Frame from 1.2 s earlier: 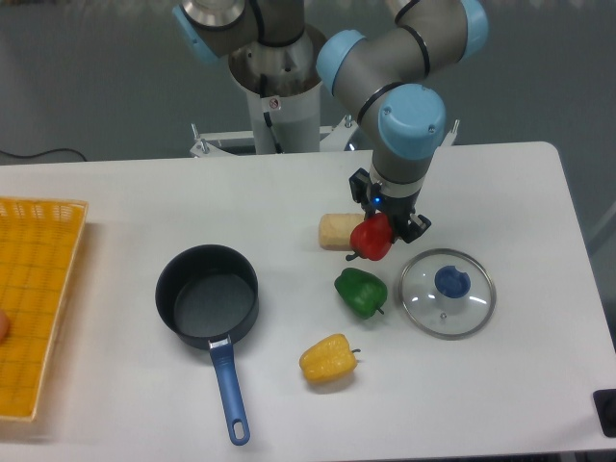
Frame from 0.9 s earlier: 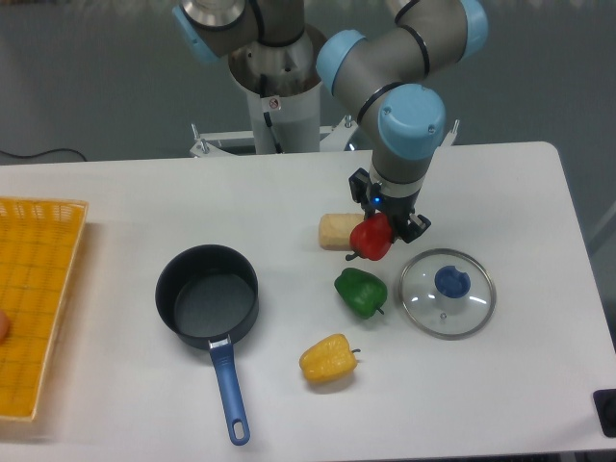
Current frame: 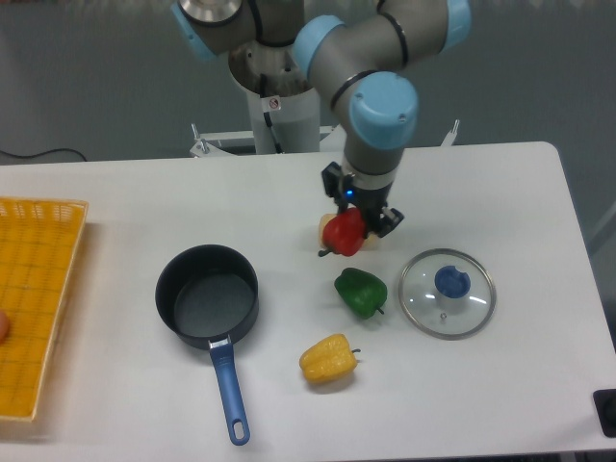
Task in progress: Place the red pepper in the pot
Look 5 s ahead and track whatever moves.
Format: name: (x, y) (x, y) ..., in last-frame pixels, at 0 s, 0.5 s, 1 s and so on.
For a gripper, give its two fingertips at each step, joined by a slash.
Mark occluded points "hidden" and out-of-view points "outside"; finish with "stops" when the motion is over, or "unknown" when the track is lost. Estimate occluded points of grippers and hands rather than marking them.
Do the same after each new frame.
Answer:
red bell pepper: (344, 233) (291, 246) (233, 271) (218, 282) (215, 288) (213, 293) (212, 298) (213, 299) (215, 300) (222, 304) (230, 308)
gripper: (359, 224)/(355, 220) (306, 237)/(301, 233) (246, 263)/(241, 259) (231, 272)/(225, 269) (223, 285)/(217, 281) (223, 287)/(216, 282) (231, 290)/(216, 280) (234, 292)/(216, 280) (237, 293)/(215, 279) (240, 294)/(212, 276) (241, 295)/(209, 274)

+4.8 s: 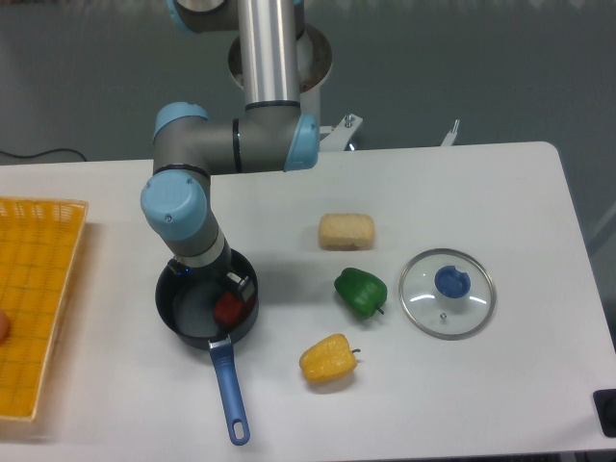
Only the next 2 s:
gripper: (241, 295)/(210, 275) (240, 294)/(208, 273) (240, 292)/(206, 272) (280, 286)/(236, 263) (366, 271)/(321, 243)

